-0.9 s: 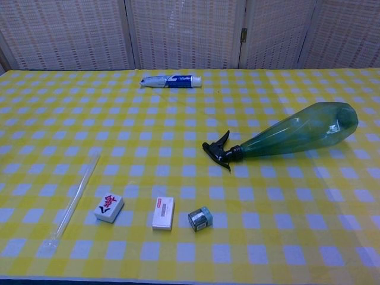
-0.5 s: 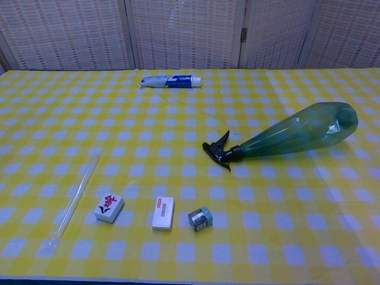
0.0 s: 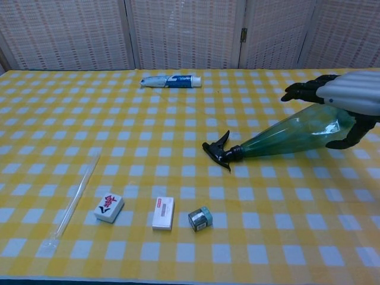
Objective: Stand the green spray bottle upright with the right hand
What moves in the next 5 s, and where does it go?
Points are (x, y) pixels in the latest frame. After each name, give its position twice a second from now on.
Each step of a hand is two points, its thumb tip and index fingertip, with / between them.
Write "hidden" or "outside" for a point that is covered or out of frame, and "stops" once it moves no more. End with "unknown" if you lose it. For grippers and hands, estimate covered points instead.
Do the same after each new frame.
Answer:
green spray bottle: (292, 135) (292, 135) (278, 119) (274, 76) (287, 87) (282, 98) (289, 101) (294, 100) (304, 102) (303, 103) (300, 102)
right robot hand: (327, 145)/(283, 99) (289, 157)/(249, 119) (271, 132)/(252, 109) (267, 78)/(267, 45) (290, 78)/(286, 68) (286, 100)/(276, 82) (299, 108)/(285, 76) (314, 114)/(304, 56) (326, 116)/(312, 61) (344, 119)/(327, 63) outside

